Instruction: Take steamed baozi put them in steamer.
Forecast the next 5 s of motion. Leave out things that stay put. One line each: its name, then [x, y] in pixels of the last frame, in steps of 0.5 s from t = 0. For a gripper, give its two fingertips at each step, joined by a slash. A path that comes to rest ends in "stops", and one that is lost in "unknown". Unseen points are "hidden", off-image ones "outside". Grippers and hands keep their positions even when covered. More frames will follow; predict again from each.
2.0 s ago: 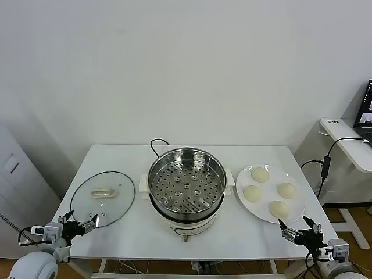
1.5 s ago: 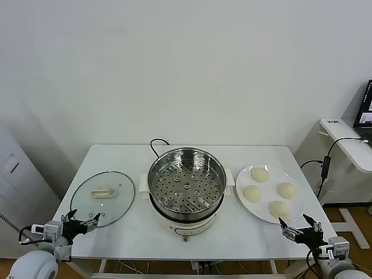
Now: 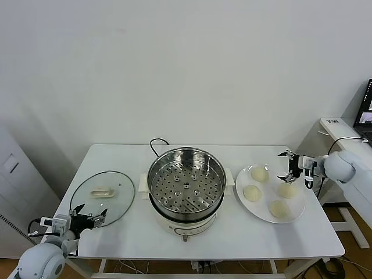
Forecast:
white steamed bun: [260, 174] [260, 174] [259, 174] [250, 165] [235, 149] [220, 134] [194, 147] [184, 159] [184, 166] [185, 169] [185, 169]
robot's right gripper: [277, 159]/[277, 178] [267, 161]/[271, 179] [263, 166]/[266, 181] [261, 171]/[263, 179] [254, 153]/[256, 160] [212, 129]/[217, 137] [183, 146]/[191, 150] [182, 160]/[190, 161] [182, 169]/[192, 170] [180, 161]/[200, 164] [208, 148]/[229, 160]

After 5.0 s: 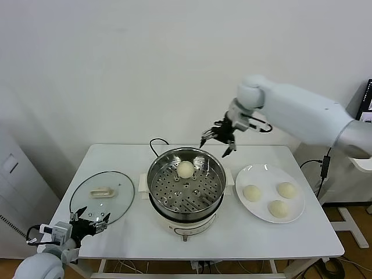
white steamed bun: [252, 193] [252, 193] [252, 193] [252, 189] [251, 183] [251, 178] [231, 176] [206, 175] [181, 173] [169, 180] [167, 182]
robot's right gripper: [208, 148]/[229, 160] [239, 156]/[253, 173] [248, 173]/[258, 191] [250, 184]/[259, 201] [252, 189]/[256, 199] [252, 176]/[256, 185] [240, 151]/[243, 161] [207, 153]/[208, 163] [182, 169]/[181, 179] [173, 179]/[171, 189] [173, 173]/[170, 190]

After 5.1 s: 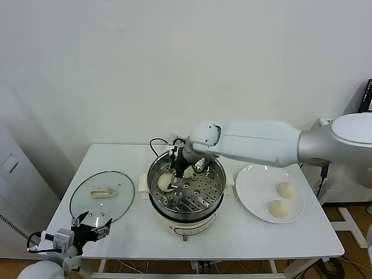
white steamed bun: [279, 209] [279, 209] [279, 209] [279, 209] [279, 209] [280, 209] [270, 190] [241, 163] [202, 162] [185, 184] [187, 197]
robot's right gripper: [176, 169]/[173, 189] [228, 158]/[230, 178] [265, 171]/[272, 192] [272, 186]/[282, 206] [274, 197]/[285, 215] [279, 204]/[286, 216] [276, 191]/[282, 201] [237, 150]/[245, 160] [192, 157]/[204, 165] [179, 184]/[193, 188] [182, 198]/[197, 199]

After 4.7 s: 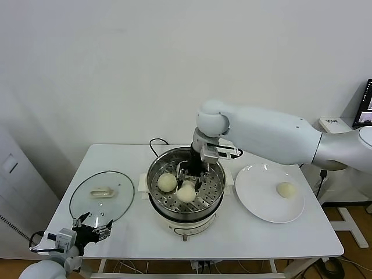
white steamed bun: [186, 192] [188, 201] stops
white steamed bun: [287, 190] [287, 190] [287, 190] [287, 190] [287, 190] [287, 190] [287, 190] [287, 190] [283, 180] [274, 168] [251, 159]
robot's right gripper: [181, 192]/[195, 194] [181, 201]/[196, 201] [175, 196]/[199, 197] [205, 156]/[226, 168] [258, 152]/[272, 169] [277, 168]/[290, 185] [285, 177]/[295, 195] [285, 184]/[293, 198] [287, 186]/[290, 193] [276, 164]/[278, 172] [250, 154]/[252, 163]

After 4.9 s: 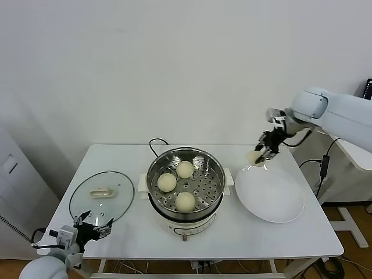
white steamed bun: [256, 158] [232, 162] [210, 167] [203, 176] [204, 182] stops
robot's left gripper: [89, 213]/[111, 219] [90, 213]/[112, 219] [90, 212]/[113, 219] [90, 214]/[112, 220] [89, 215]/[111, 221] [86, 211]/[108, 217] [85, 200]/[107, 205] [80, 189]/[101, 198] [86, 179]/[99, 194] [94, 180]/[99, 195] [100, 175]/[102, 188]
robot's right gripper: [257, 155]/[259, 164] [230, 158]/[230, 167] [213, 162]/[212, 171] [207, 174]/[207, 183] [207, 175]/[208, 189] [203, 156]/[200, 176] [218, 126]/[206, 139] [264, 138]/[246, 143] [300, 167]/[279, 166] [304, 181]/[283, 178] [305, 188]/[283, 185]

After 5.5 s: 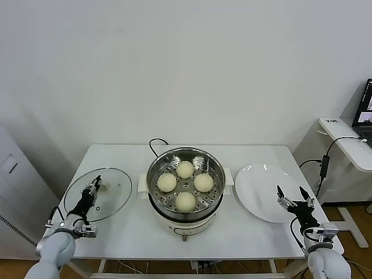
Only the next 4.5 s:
glass lid with cream handle: [98, 195] [90, 178] [103, 164] [130, 165] [153, 170] [173, 173] [182, 176] [185, 179] stops
robot's left gripper: [99, 176]/[100, 181] [90, 162]/[90, 164] [98, 144]/[98, 145] [129, 143]/[130, 145] [155, 149]/[156, 150] [174, 152]/[175, 153] [185, 156]/[185, 157] [187, 159]/[187, 161] [184, 159]/[184, 166] [176, 152]/[188, 173]
robot's right gripper: [303, 189]/[281, 186] [302, 185]/[281, 183] [304, 183]/[283, 181] [308, 182]/[286, 181] [310, 185]/[288, 183] [310, 186]/[288, 185] [310, 187]/[288, 186] [310, 188]/[288, 187] [309, 189]/[288, 187] [304, 180]/[283, 180]

